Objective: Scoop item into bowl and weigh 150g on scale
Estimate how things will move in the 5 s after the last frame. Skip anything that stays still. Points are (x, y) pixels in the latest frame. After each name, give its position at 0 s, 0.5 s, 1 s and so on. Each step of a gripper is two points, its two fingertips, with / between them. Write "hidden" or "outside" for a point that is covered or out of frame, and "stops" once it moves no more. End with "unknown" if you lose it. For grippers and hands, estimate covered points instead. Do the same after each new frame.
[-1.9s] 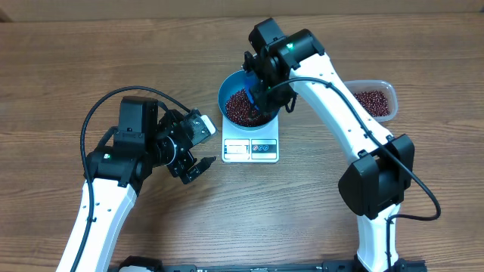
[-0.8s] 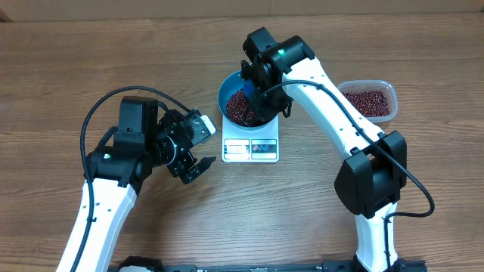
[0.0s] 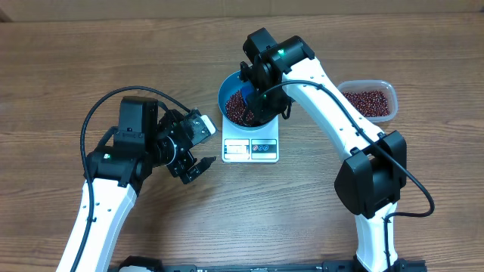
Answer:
blue measuring scoop: (250, 94) (248, 89) (248, 87) (248, 88) (249, 88) (247, 91) (255, 87) (298, 71) (343, 68) (368, 73) (382, 79)
robot's right gripper: (265, 116)/(265, 116) (265, 114)/(265, 114) (263, 105)/(263, 105) (265, 107)/(265, 107) (265, 107)/(265, 107) (264, 108)/(264, 108) (264, 102)/(264, 102) (306, 81)/(306, 81) (353, 82)/(353, 82) (380, 88)/(380, 88) (395, 91)/(395, 91)

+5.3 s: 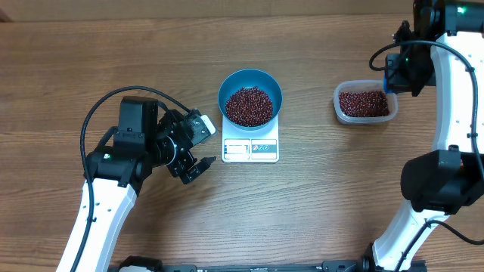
blue measuring scoop: (390, 82) hidden hidden hidden (374, 86) (368, 90) (366, 97) (368, 96) (367, 97) (361, 104) (357, 106)
robot's right gripper: (397, 91)/(397, 91) (397, 90)/(397, 90) (388, 89)/(388, 89) (383, 88)/(383, 88) (372, 89)/(372, 89) (362, 91)/(362, 91) (358, 96)/(358, 96) (362, 96)/(362, 96) (361, 94)/(361, 94) (353, 104)/(353, 104) (348, 103)/(359, 111)

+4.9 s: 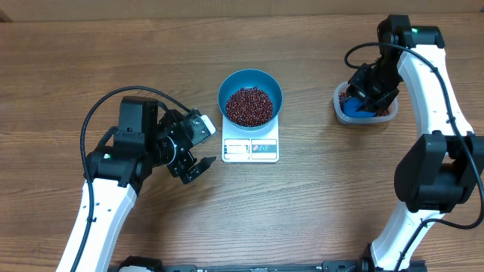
robot's right gripper: (348, 102)/(358, 110) (355, 103)/(369, 113) (374, 96)/(389, 107) (373, 78)/(388, 90) (369, 75)/(391, 93) (365, 73)/(395, 96) (365, 76)/(398, 97) (373, 94)/(412, 107) (379, 94)/(422, 104) (382, 90)/(424, 99) (379, 89)/(422, 99)

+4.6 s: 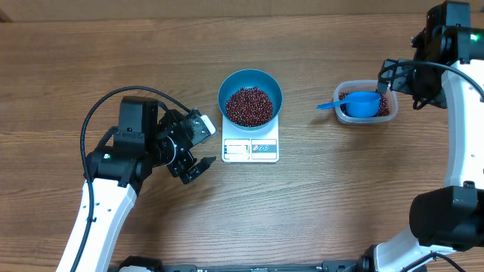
robot's left gripper: (192, 126)/(213, 160) (192, 126)/(213, 160) (192, 126)/(213, 160) (192, 126)/(213, 160) (192, 125)/(213, 159) (193, 116)/(217, 151) (195, 123)/(225, 153) (187, 143)/(221, 168) (179, 154)/(215, 176) (171, 156)/(209, 175) (147, 151)/(189, 160)

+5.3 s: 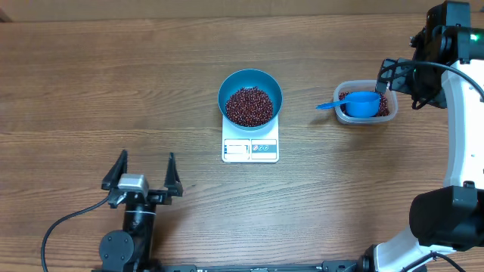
robot's left gripper: (128, 151)/(171, 153) (122, 160)/(163, 156) stops
robot's right gripper: (379, 89)/(421, 99) (379, 89)/(421, 99) (379, 89)/(421, 99) (379, 89)/(421, 99) (379, 89)/(421, 99) (379, 89)/(421, 99) (379, 89)/(421, 99) (386, 39)/(428, 48) (377, 2)/(420, 9) (359, 36)/(405, 35) (350, 94)/(396, 86)

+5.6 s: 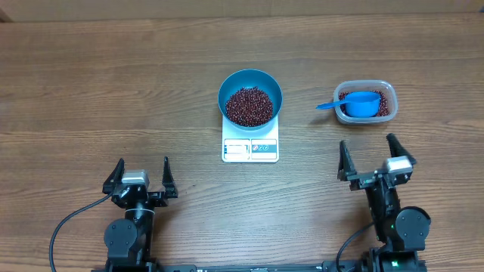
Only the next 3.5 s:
robot's right gripper: (344, 142)/(387, 135) (345, 153)/(387, 147) stops

